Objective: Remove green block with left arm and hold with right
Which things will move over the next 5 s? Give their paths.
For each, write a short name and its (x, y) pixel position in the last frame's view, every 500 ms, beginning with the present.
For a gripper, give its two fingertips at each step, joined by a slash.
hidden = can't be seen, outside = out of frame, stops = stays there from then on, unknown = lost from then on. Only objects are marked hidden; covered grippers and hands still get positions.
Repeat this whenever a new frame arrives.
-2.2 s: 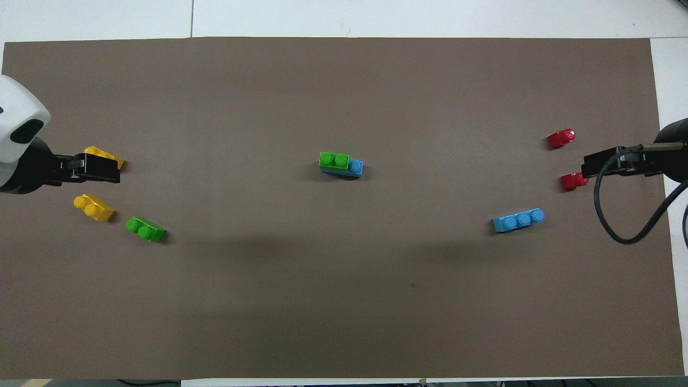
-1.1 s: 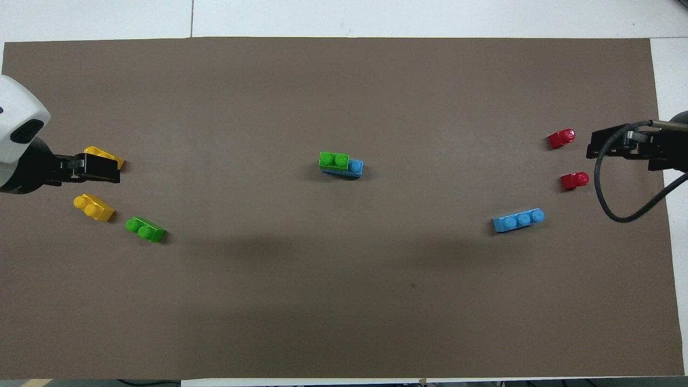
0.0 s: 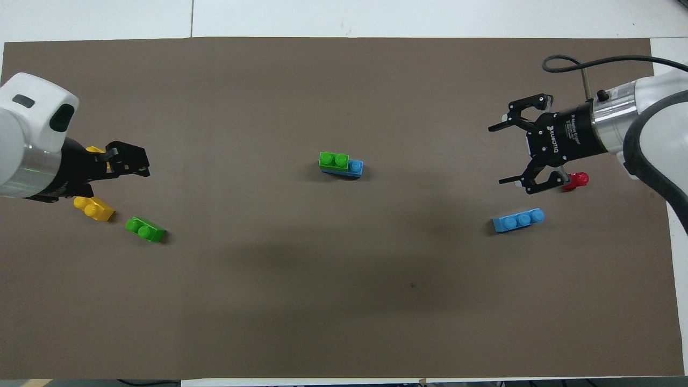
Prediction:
robot's left gripper: (136, 170)/(82, 187) (204, 170)/(161, 206) (252, 155)/(237, 204) (295, 140)/(293, 184) (313, 130)/(316, 170) (322, 134)/(327, 174) (326, 144)/(331, 182) (323, 144)/(328, 182) (323, 144)/(328, 182) (323, 148)/(327, 179) (321, 156)/(323, 170)
robot's right gripper: (502, 179)/(492, 131) (432, 180)/(424, 136) (400, 181)/(394, 140) (382, 183)/(377, 144) (365, 181)/(366, 143) (361, 180)/(364, 143) (358, 180)/(362, 144) (358, 180)/(362, 147) (351, 172)/(353, 158) stops

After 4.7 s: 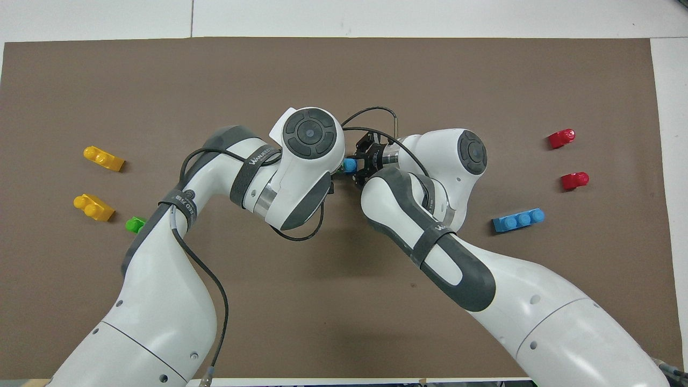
green block: hidden hidden (259, 142) (207, 156) (162, 170) (157, 173) stops
long blue block: (339, 166) (338, 166) (340, 161) (409, 146) (473, 136) (492, 150) (496, 158) stops
robot's left gripper: (322, 150)/(325, 176) (317, 153)/(319, 167) (258, 135)/(259, 151) (188, 140)/(184, 155) (160, 159)/(152, 172) (156, 162)/(148, 175) (152, 161)/(145, 173) (154, 160)/(146, 172) (157, 154)/(140, 178) (139, 134)/(107, 160) (110, 141)/(63, 152)
robot's right gripper: (350, 172)/(351, 158) (349, 172)/(349, 159) (353, 169)/(354, 155) (417, 135)/(416, 120) (485, 141)/(483, 127) (504, 157)/(501, 144) (509, 164)/(506, 150) (511, 165)/(508, 151) (510, 170)/(502, 139) (539, 147)/(516, 111) (561, 139)/(523, 117)

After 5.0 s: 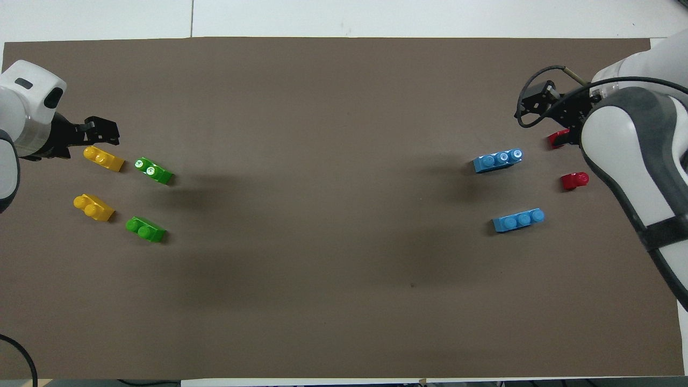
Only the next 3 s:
robot's left gripper: (110, 141)/(63, 153) (91, 160)/(36, 169) (84, 167)/(26, 173) stops
robot's right gripper: (562, 139)/(523, 117) (591, 143)/(543, 138) (611, 157)/(559, 159) (622, 160)/(568, 163) stops

